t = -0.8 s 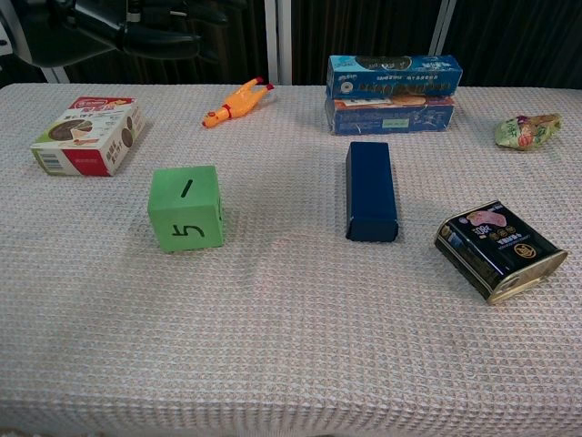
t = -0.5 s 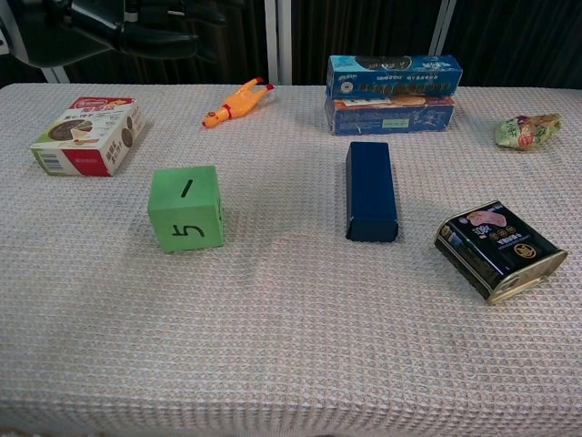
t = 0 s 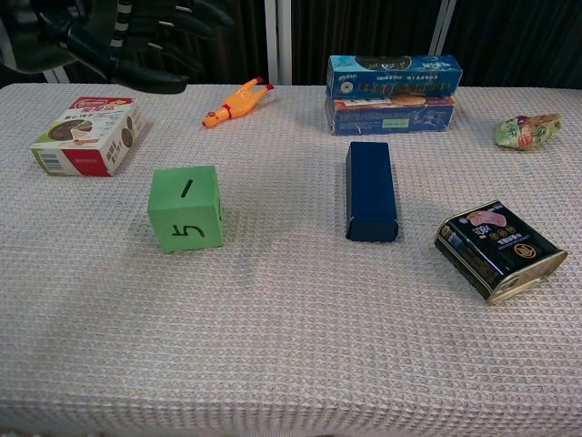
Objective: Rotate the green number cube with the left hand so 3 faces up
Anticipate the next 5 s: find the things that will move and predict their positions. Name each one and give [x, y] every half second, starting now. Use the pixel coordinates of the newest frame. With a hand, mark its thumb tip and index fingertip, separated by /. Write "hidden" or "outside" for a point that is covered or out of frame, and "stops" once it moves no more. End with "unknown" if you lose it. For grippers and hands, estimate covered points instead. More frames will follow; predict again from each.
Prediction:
green number cube: [187, 208] [187, 208] [187, 208] [187, 208] [192, 198] [200, 182] [195, 192] [182, 200] [159, 212] [154, 214] [154, 214]
left robot hand: [185, 86]/[232, 22] [144, 202]/[179, 121] [169, 214]/[191, 138] [189, 225]/[205, 152] [190, 218]/[225, 141] [194, 198]/[222, 122] [183, 205]/[198, 133] [171, 215]/[186, 125] [130, 226]/[168, 129] [134, 237]/[202, 148] [142, 236]/[218, 160]

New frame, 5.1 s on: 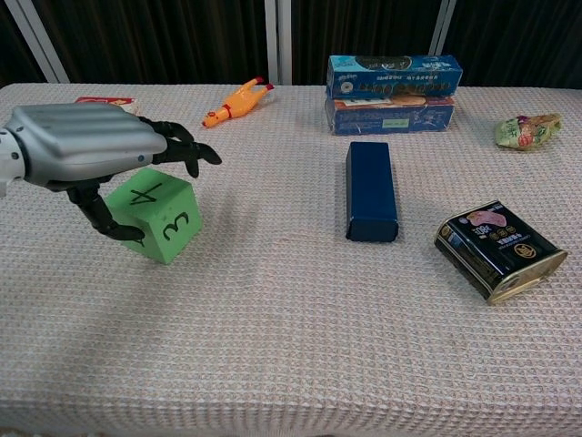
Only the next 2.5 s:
green number cube: [154, 214] [167, 203] [190, 191] [178, 207] [154, 221] [147, 227]
left robot hand: [143, 235]/[219, 162] [159, 217]/[213, 157] [175, 188]/[205, 116] [156, 206]/[178, 114] [120, 221]/[153, 118] [89, 239]/[145, 123]

